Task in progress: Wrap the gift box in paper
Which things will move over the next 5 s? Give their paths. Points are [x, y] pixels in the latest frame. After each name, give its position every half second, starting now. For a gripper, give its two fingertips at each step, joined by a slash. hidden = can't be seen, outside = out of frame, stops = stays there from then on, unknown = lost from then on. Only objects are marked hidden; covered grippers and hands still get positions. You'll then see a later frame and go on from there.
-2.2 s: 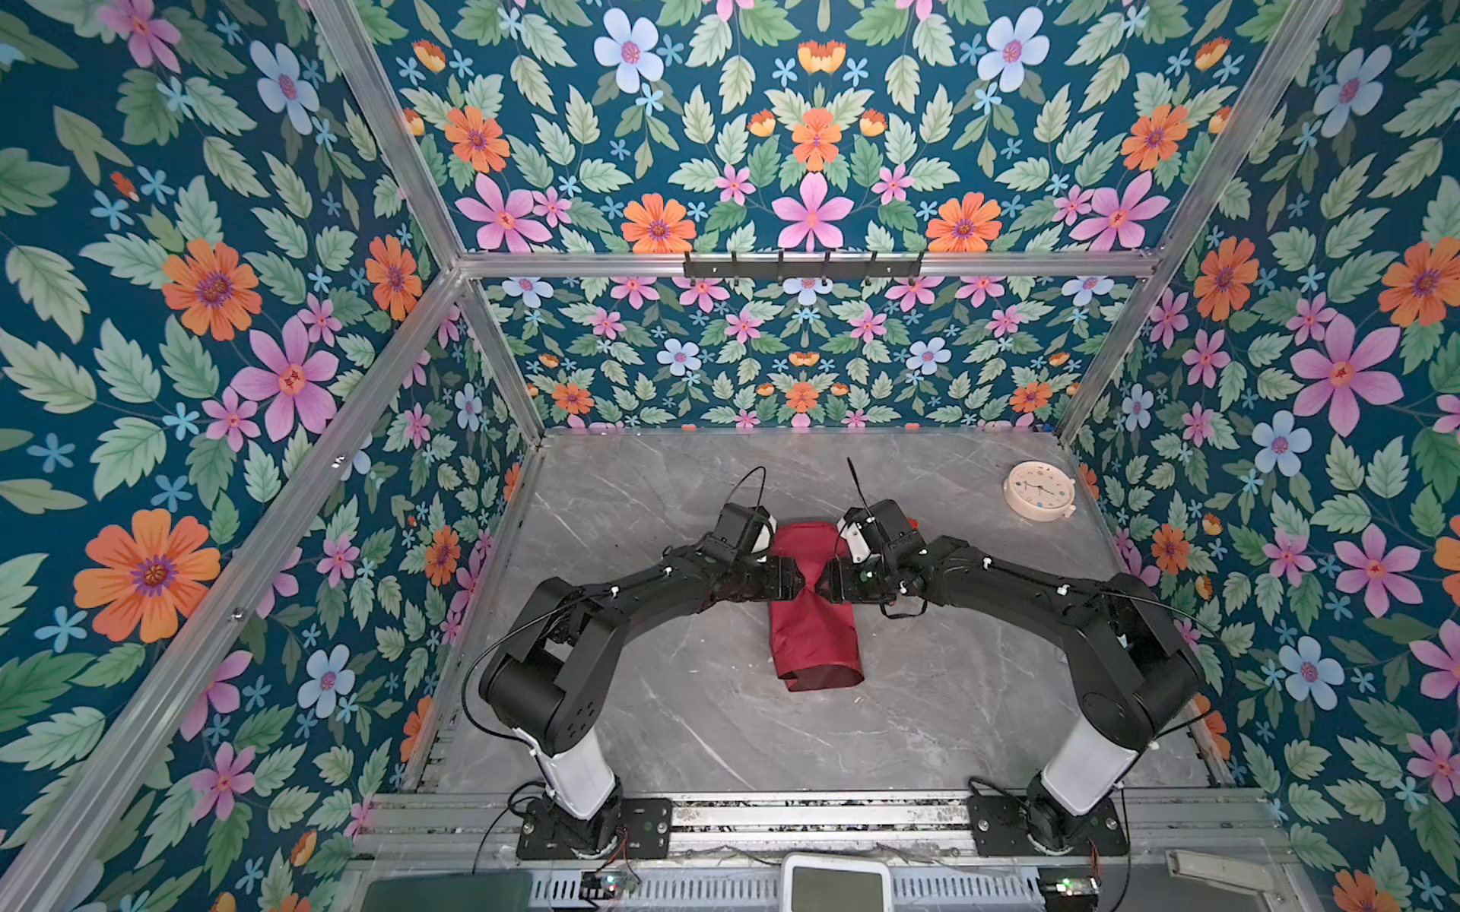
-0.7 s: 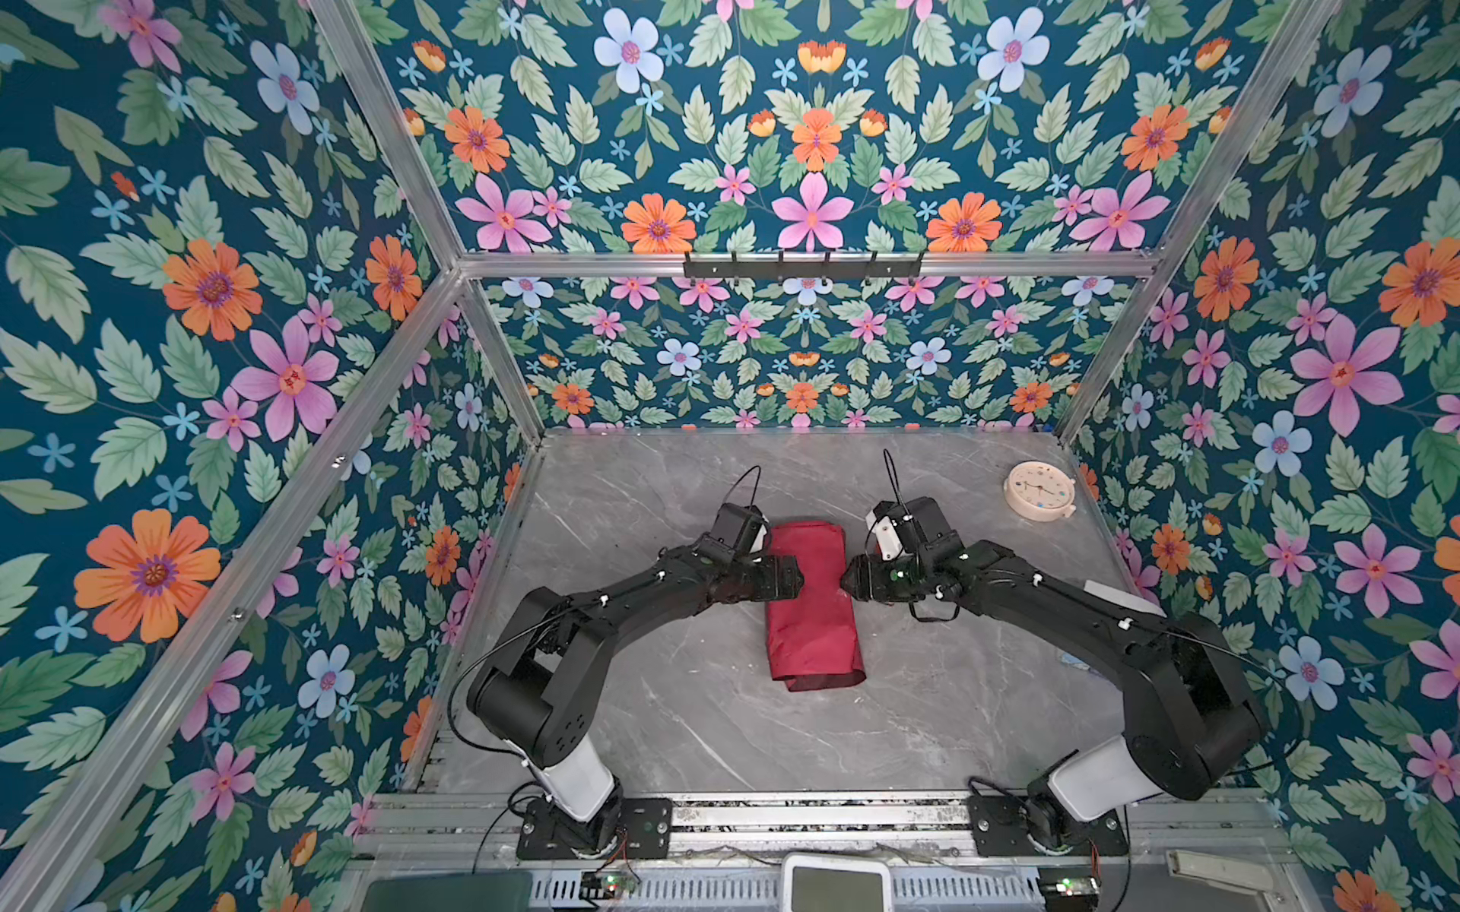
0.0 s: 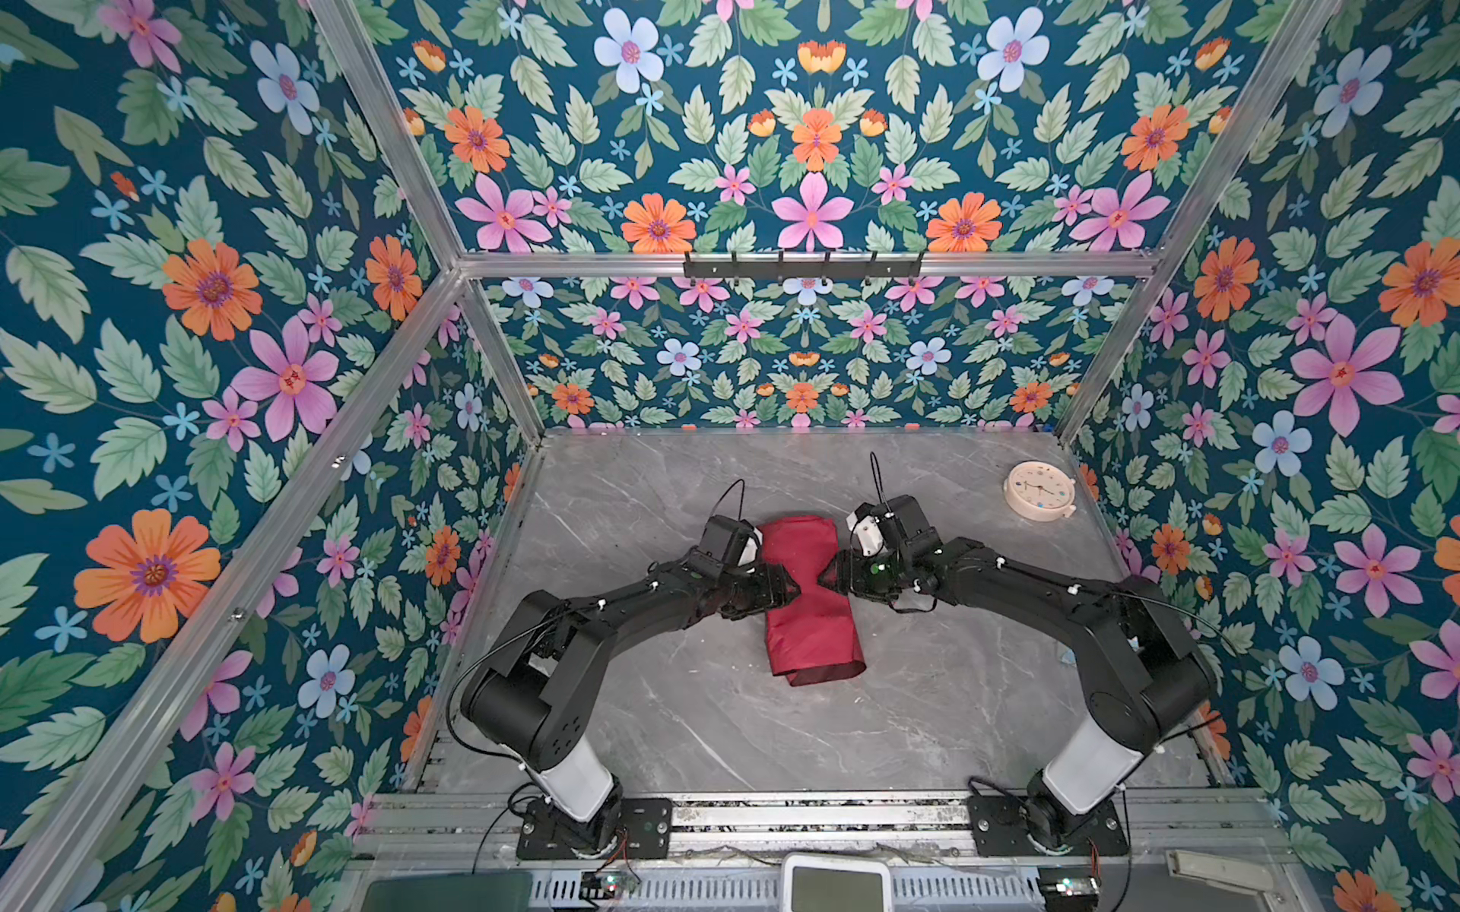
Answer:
gift box in red wrapping paper: [810, 597] [789, 575] stops
robot's left gripper: [767, 600]/[799, 590] [738, 577]/[778, 566] [740, 618]/[778, 614] [732, 628]/[774, 627] [743, 622]/[774, 622] [755, 621]/[775, 620] [754, 623]/[769, 622] [757, 617]/[760, 616] stops
robot's right gripper: [818, 580]/[842, 585] [814, 551]/[847, 556] [812, 609]/[848, 607] [824, 610]/[858, 606] [823, 616]/[852, 613] [828, 617]/[843, 615] [829, 610]/[839, 610] [827, 603]/[829, 603] [826, 604]/[851, 602] [845, 600]/[869, 603] [858, 571]/[880, 575]

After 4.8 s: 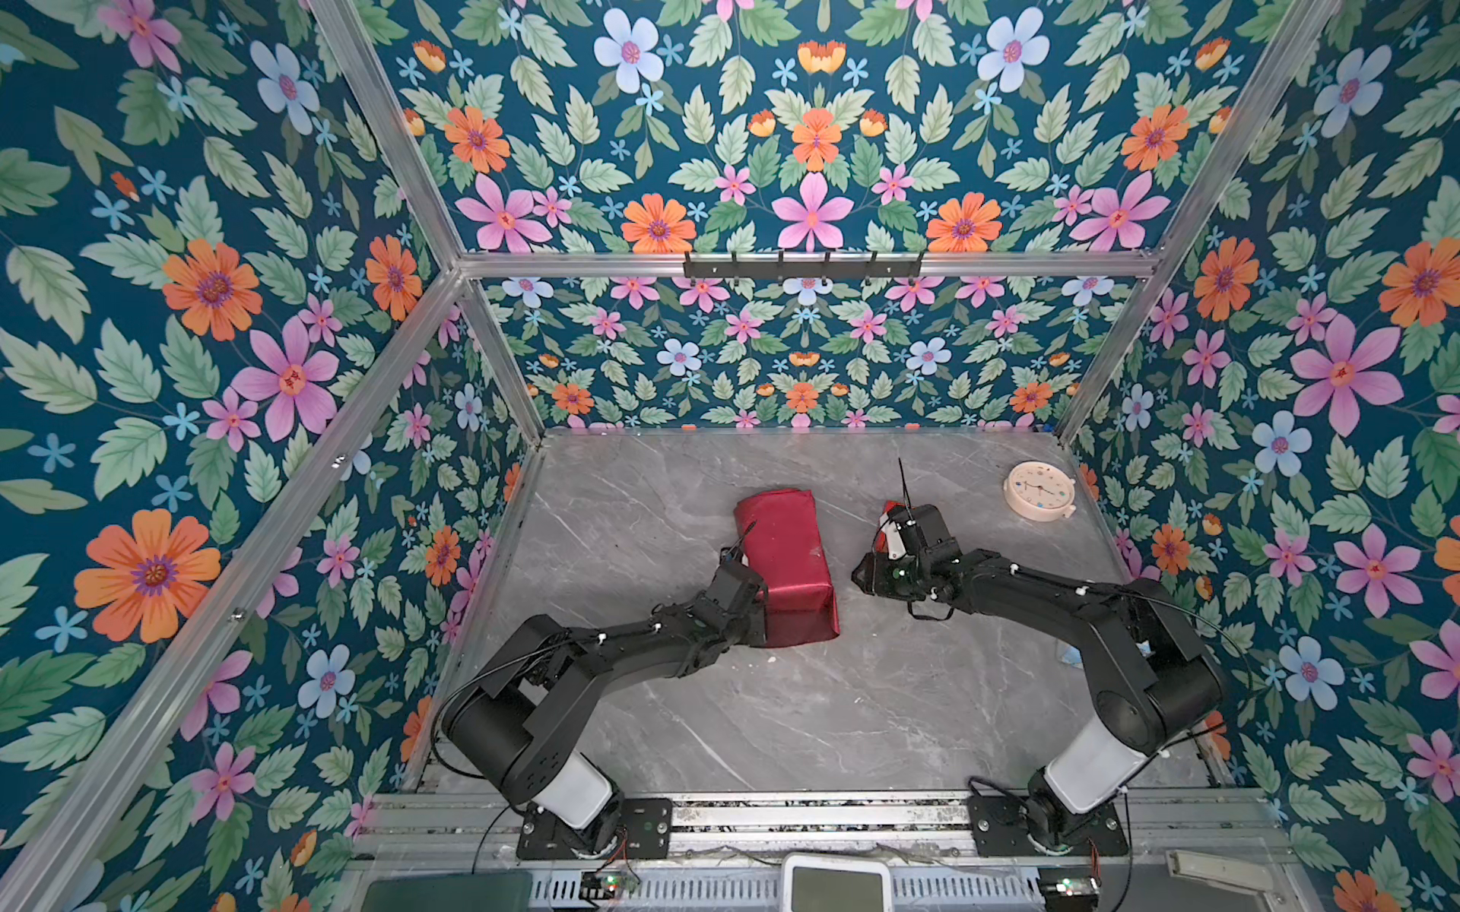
robot's left gripper: [749, 615]/[754, 615] [749, 614]/[754, 614] [749, 614]/[757, 614] [752, 616]/[760, 616] [749, 616]/[762, 616] [751, 617]/[765, 616] [736, 604]/[776, 606] [761, 551]/[795, 589] [781, 557]/[797, 597] stops
robot's right gripper: [854, 576]/[876, 580] [857, 563]/[878, 567] [844, 576]/[867, 577] [820, 612]/[845, 609] [828, 609]/[839, 607] [831, 608]/[841, 608] [845, 617]/[871, 614] [843, 595]/[881, 597] [852, 601]/[887, 603] [853, 592]/[873, 594] [839, 600]/[850, 601]

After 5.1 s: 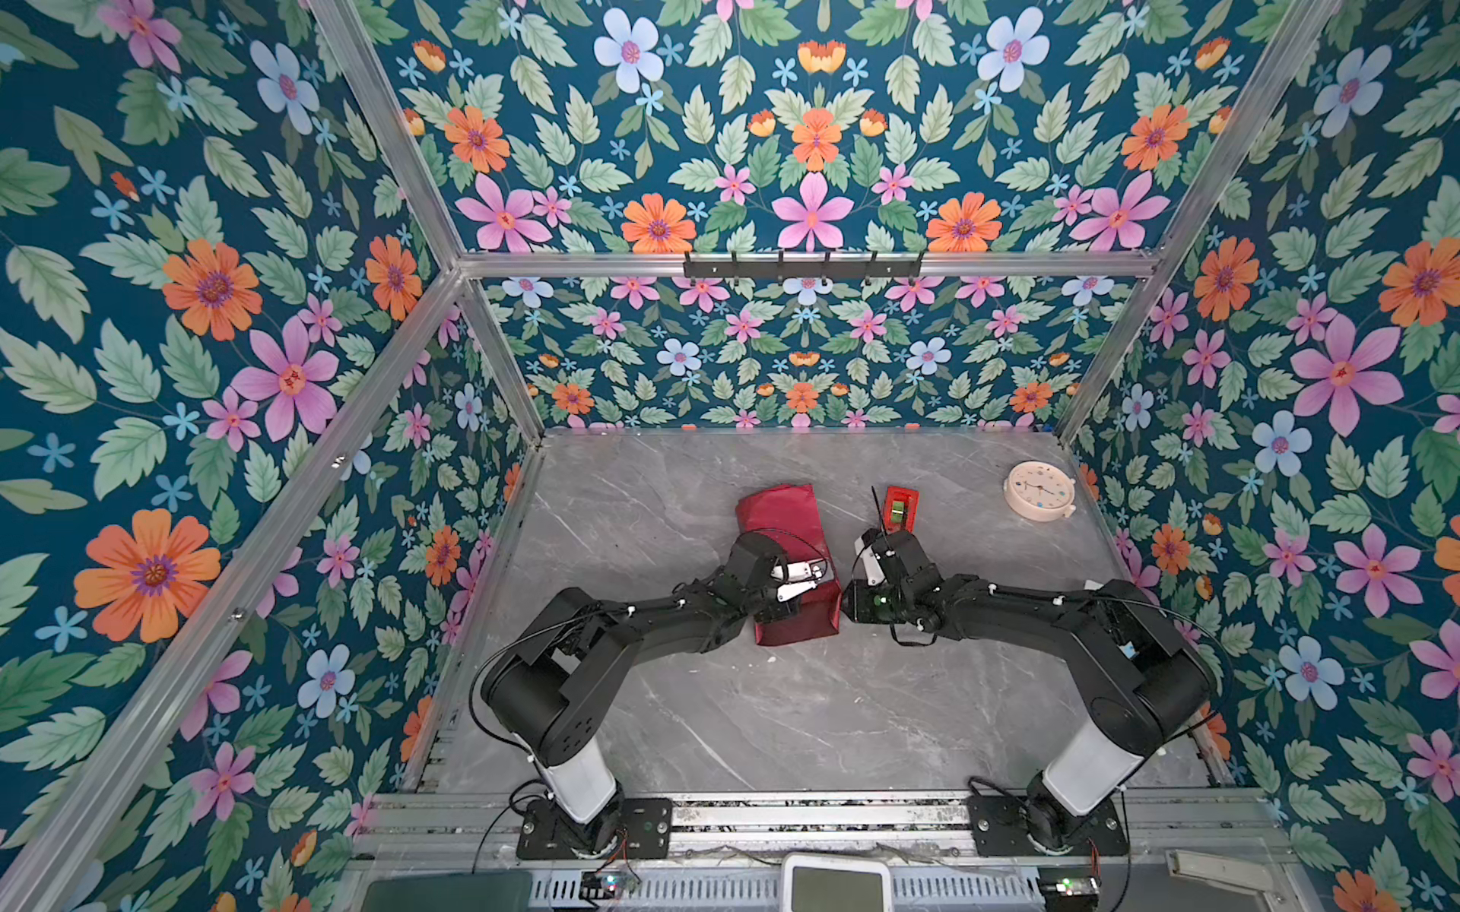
robot's right gripper: [838, 603]/[849, 603] [834, 599]/[841, 599] [827, 598]/[832, 598] [820, 597]/[821, 597] [817, 598]/[818, 598] [817, 600]/[817, 600] [818, 603]/[819, 603] [817, 596]/[817, 596] [813, 609]/[813, 609] stops

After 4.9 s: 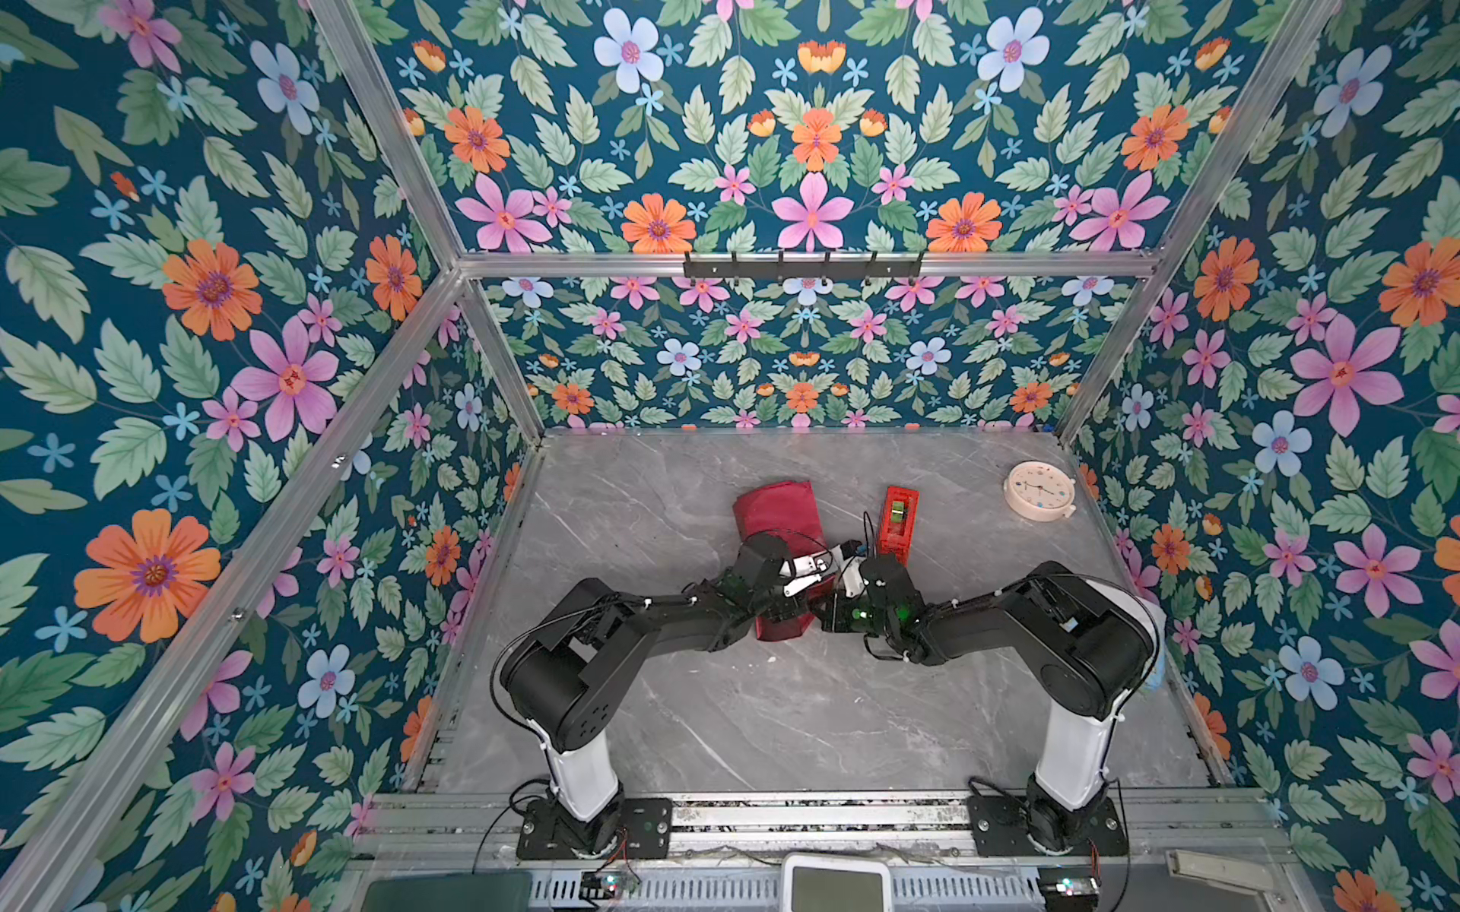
robot's left gripper: [783, 546]/[802, 590] [783, 546]/[802, 590] [787, 543]/[811, 592] [721, 532]/[764, 554] [713, 555]/[752, 546] [734, 557]/[767, 547] [756, 560]/[788, 553] [704, 584]/[728, 578] [733, 612]/[745, 610] stops
robot's right gripper: [810, 607]/[811, 607] [804, 628]/[804, 628] [838, 590]/[839, 590] [824, 540]/[847, 546] [806, 539]/[838, 552] [800, 548]/[828, 562] [806, 577]/[832, 591] [800, 568]/[833, 569] [775, 568]/[799, 563] stops

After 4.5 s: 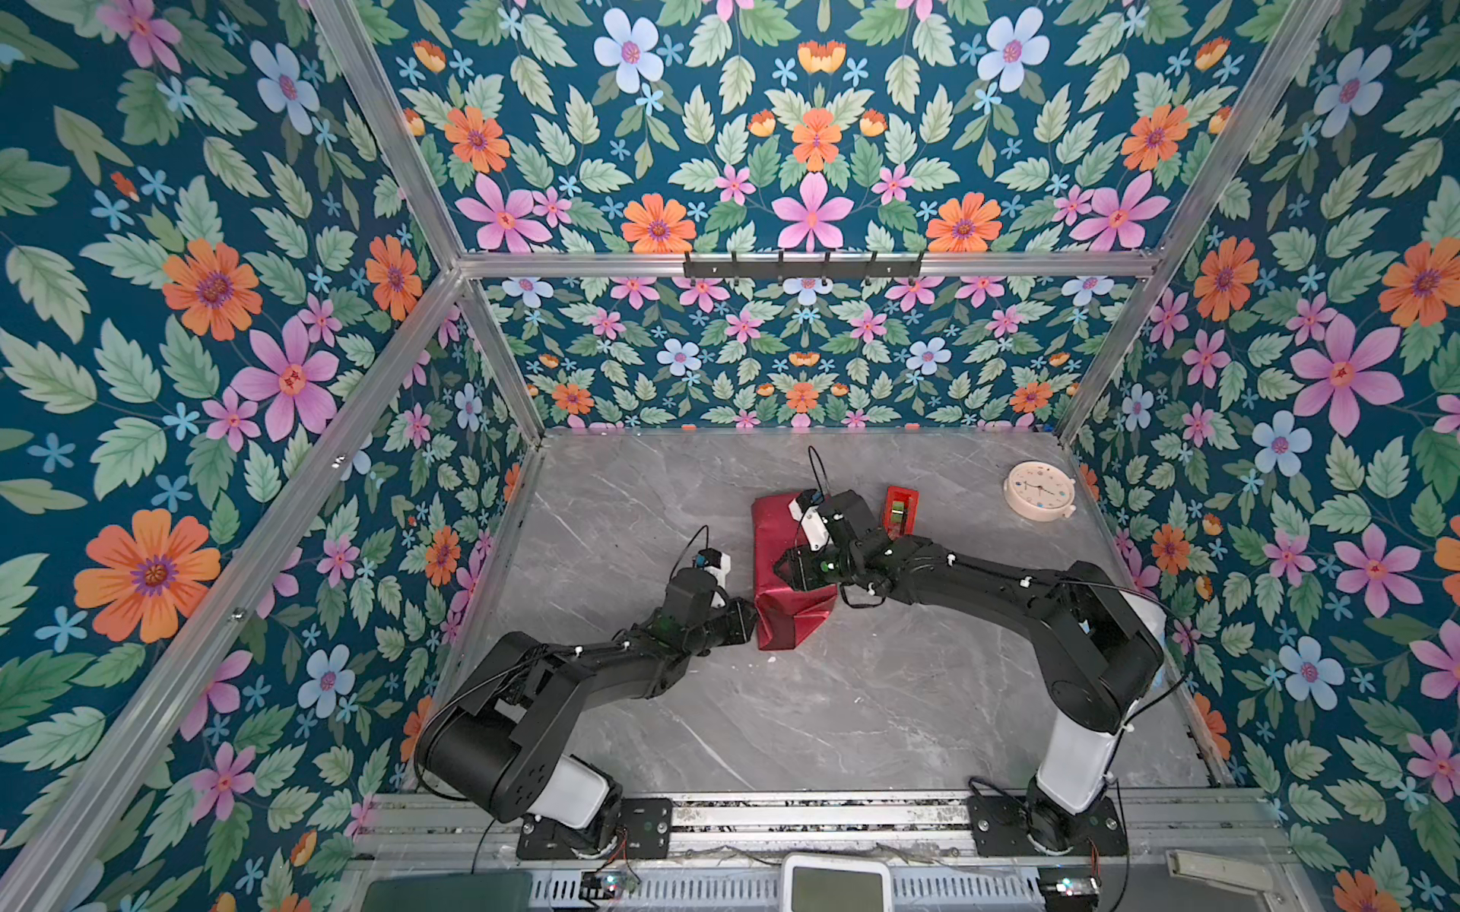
robot's left gripper: [750, 610]/[760, 609] [743, 611]/[756, 609] [742, 611]/[755, 609] [751, 612]/[762, 610] [765, 610]/[775, 609] [775, 611]/[787, 609] [780, 612]/[789, 611] [778, 611]/[789, 610] [777, 611]/[789, 610] [782, 619]/[791, 619] [794, 635]/[802, 635]

